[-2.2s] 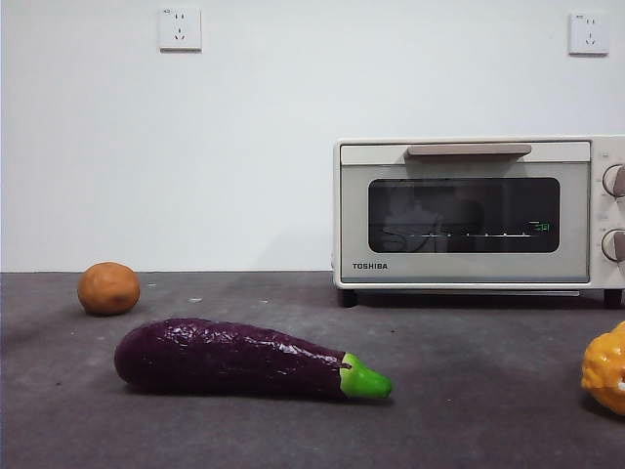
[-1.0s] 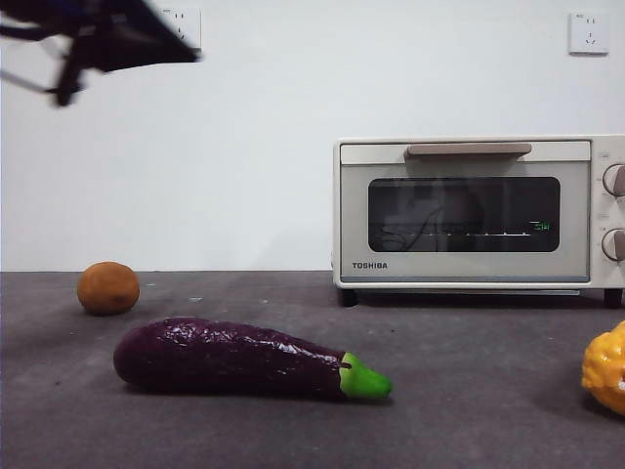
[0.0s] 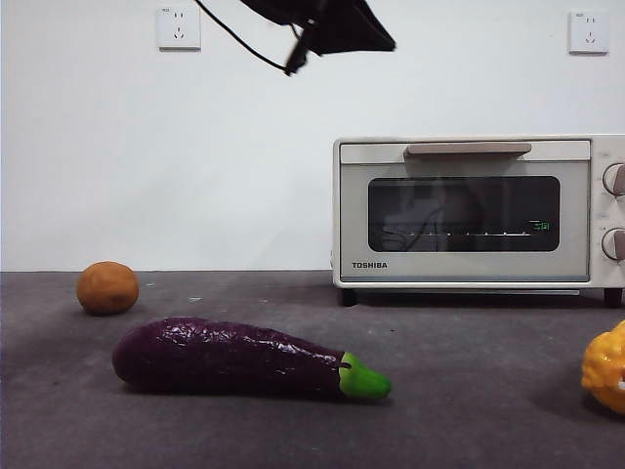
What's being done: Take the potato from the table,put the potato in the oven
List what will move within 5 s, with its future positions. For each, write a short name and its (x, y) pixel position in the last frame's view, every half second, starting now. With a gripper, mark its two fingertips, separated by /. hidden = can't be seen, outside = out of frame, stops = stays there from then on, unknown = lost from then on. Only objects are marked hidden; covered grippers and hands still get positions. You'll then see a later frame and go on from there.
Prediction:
oven door with glass window: (465, 211) (465, 211) (465, 211) (465, 211) (465, 211) (465, 211) (469, 212) (475, 214) (483, 228) (489, 253) (491, 283)
left gripper: (393, 49)/(394, 45) (434, 78)/(436, 74) (444, 112)/(448, 108) (443, 131)/(447, 129) (440, 140)/(445, 137) (440, 144)/(445, 141) (451, 152)/(456, 148) (466, 163)/(471, 159) (473, 200)/(480, 196) (467, 235)/(474, 232) (445, 233)/(452, 231)

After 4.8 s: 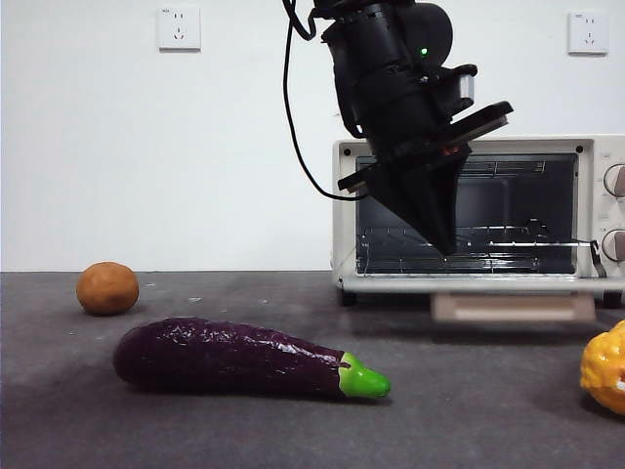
left gripper: (447, 255)/(454, 253) (442, 197)/(449, 195) outside outside outside outside outside outside outside outside outside
right gripper: outside outside outside outside outside outside outside (136, 4)/(140, 6) (113, 102)/(117, 104) (92, 185)/(109, 189) (53, 203)/(133, 211)

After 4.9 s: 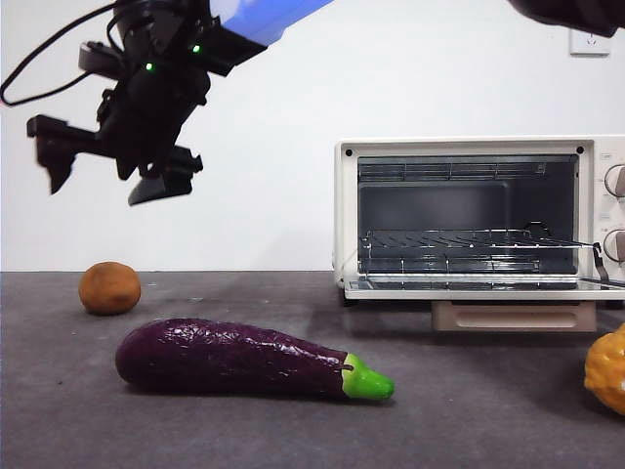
brown potato: (108, 288) (108, 288) (108, 288) (108, 288) (109, 288) (113, 283) (138, 225) (171, 137) (208, 46) hidden hidden
right gripper: (53, 192)/(130, 203) (56, 244)/(143, 243) (56, 283)/(144, 276) (59, 282)/(145, 275) (70, 290)/(147, 284) (88, 284)/(140, 281) (112, 219)/(168, 218) (143, 129)/(202, 132) (181, 36)/(240, 38) outside outside

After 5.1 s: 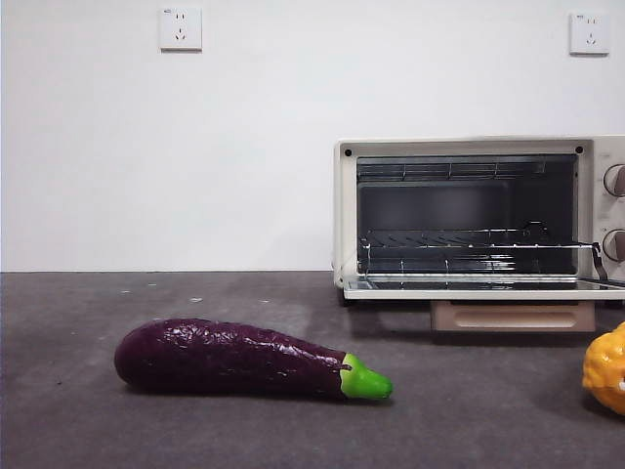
brown potato: hidden hidden (574, 90) (495, 173) (470, 192) (462, 208) (465, 217) stops
left gripper: outside outside (83, 9)/(90, 3) (85, 10)/(92, 3) (95, 14)/(103, 5) (89, 20)/(99, 9) (111, 26)/(121, 15) (186, 87)/(194, 78) (262, 197)/(268, 190) (303, 276)/(308, 272) (332, 306)/(336, 302)
right gripper: outside outside (561, 76)/(608, 79) (473, 166)/(536, 169) (448, 190)/(504, 190) (435, 207)/(502, 206) (442, 192)/(527, 193) (461, 150)/(551, 152) outside outside outside

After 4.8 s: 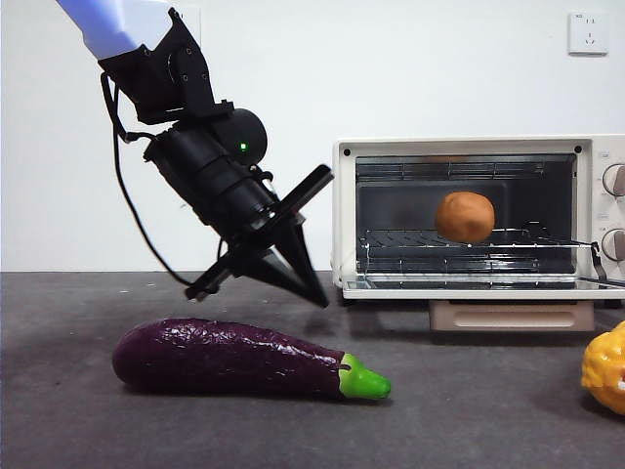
brown potato: (465, 217) (465, 217) (466, 209) (458, 203) (450, 211) (443, 212) stops
oven door with glass window: (491, 287) (492, 285) (495, 260) (487, 228) (467, 211) stops
left gripper: (323, 307)/(328, 303) (346, 303)/(350, 299) (356, 276)/(360, 273) (378, 239)/(381, 235) (385, 140)/(389, 137) (378, 79)/(381, 77) outside outside outside outside outside

